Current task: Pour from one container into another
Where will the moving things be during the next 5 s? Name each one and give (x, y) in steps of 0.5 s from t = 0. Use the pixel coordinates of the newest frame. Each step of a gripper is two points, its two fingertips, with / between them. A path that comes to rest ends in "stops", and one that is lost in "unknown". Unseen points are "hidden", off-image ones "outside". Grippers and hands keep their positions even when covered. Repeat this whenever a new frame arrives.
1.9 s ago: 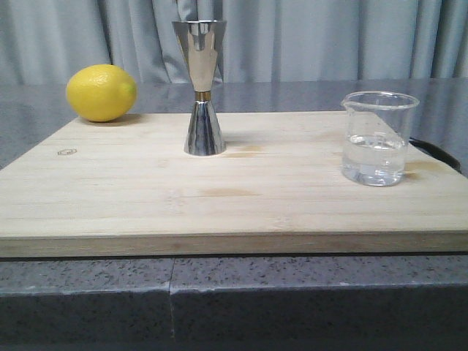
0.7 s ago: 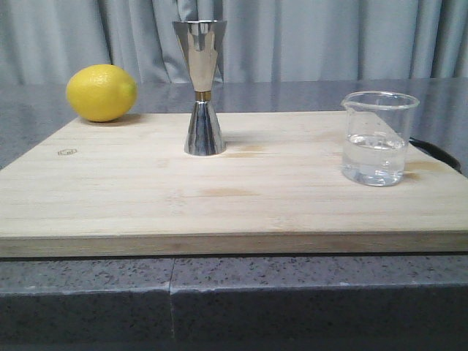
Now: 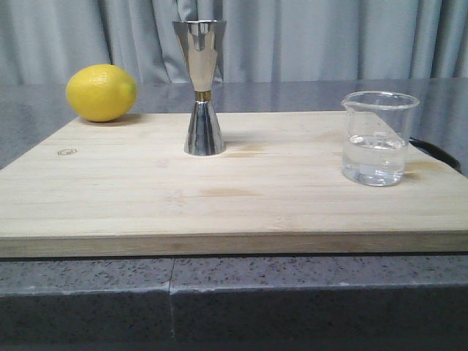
robot's left gripper: outside outside outside outside outside outside/(35, 52) (105, 121)/(124, 115) (168, 91)/(181, 90) (196, 100)/(211, 101) (230, 103)/(243, 106) (234, 102)/(241, 104)
robot's right gripper: outside outside outside outside outside outside outside (441, 141)/outside (407, 146)/(453, 134) (389, 143)/(433, 130) (366, 153)/(409, 140)

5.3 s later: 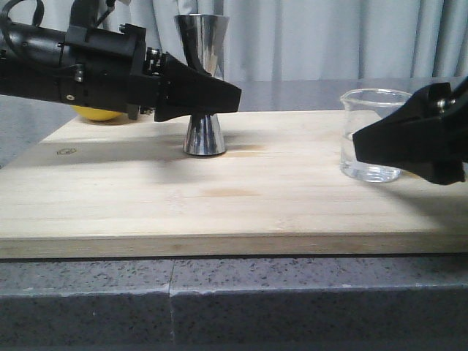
steel double-cone jigger: (203, 83) (203, 83) (205, 79) (208, 60) (217, 44) (232, 49) (241, 46) (245, 38) (256, 43) (266, 48) (266, 48)
clear glass beaker: (374, 135) (374, 135) (373, 134) (364, 122) (344, 72) hidden hidden hidden hidden hidden hidden
robot's left gripper: (235, 102)/(239, 103) (236, 102)/(239, 102) (237, 100)/(240, 101) (242, 76)/(245, 75) (246, 46)/(249, 44) (275, 64)/(278, 63) (284, 57)/(287, 56) (285, 49)/(289, 47) (306, 54)/(310, 53) stops
robot's right gripper: (360, 144)/(402, 131) (344, 138)/(386, 125) (319, 146)/(359, 134) (314, 122)/(346, 112) (295, 91)/(326, 80) outside outside outside outside outside outside

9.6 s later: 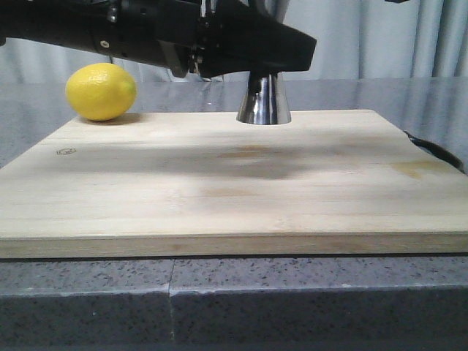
steel double-cone jigger: (266, 48) (266, 48) (266, 48) (266, 48) (266, 48) (266, 48) (266, 48) (266, 48) (265, 48) (260, 47) (236, 40)
clear glass beaker: hidden hidden hidden hidden hidden hidden hidden (339, 67) (334, 80) (337, 90) (362, 98)
robot's left gripper: (309, 56)/(313, 54) (309, 56)/(313, 54) (309, 56)/(313, 55) (309, 56)/(313, 55) (309, 56)/(313, 55) (309, 56)/(313, 55) (309, 56)/(313, 55) (309, 56)/(313, 55) (309, 56)/(313, 55) (298, 55)/(302, 54) (281, 51)/(284, 49)
robot's right gripper: outside outside outside outside outside outside outside (307, 75)/(328, 70) (295, 93)/(312, 82) (296, 105)/(308, 93) (331, 111)/(336, 101)

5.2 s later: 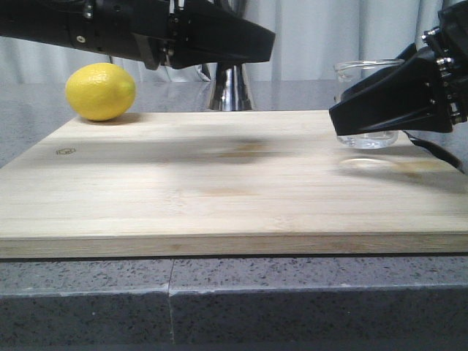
steel double-cone jigger: (229, 37) (228, 36) (228, 36) (228, 36) (228, 36) (228, 36) (228, 36) (228, 36) (218, 41) (204, 47) (194, 67)
clear glass beaker: (369, 105) (359, 118) (352, 118) (353, 120) (354, 126) (356, 129) stops
robot's left gripper: (270, 49)/(273, 48) (268, 49)/(271, 47) (268, 48)/(271, 46) (268, 48)/(271, 46) (268, 48)/(271, 46) (268, 48)/(271, 46) (268, 48)/(271, 46) (268, 48)/(271, 46) (254, 47)/(257, 46) (234, 54)/(236, 54) (229, 86)/(230, 88)
robot's right gripper: (334, 121)/(337, 109) (331, 134)/(332, 121) (317, 132)/(322, 120) (319, 135)/(323, 122) (322, 146)/(325, 132) (323, 147)/(325, 132) (320, 144)/(326, 125) (306, 88)/(317, 77) outside outside outside

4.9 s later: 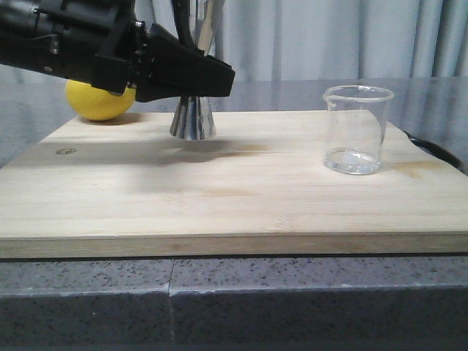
steel double-cone jigger: (195, 66) (187, 72) (162, 78) (163, 79) (161, 84) (159, 87) (159, 87) (157, 88) stops
robot's left gripper: (230, 81)/(231, 83) (220, 88)/(222, 91) (197, 95)/(198, 97) (196, 97)/(198, 100) (195, 104)/(196, 107) (194, 105)/(196, 108) (194, 105)/(196, 108) (194, 106)/(196, 108) (193, 109)/(197, 113) (192, 112)/(198, 117) (152, 108)/(154, 114)

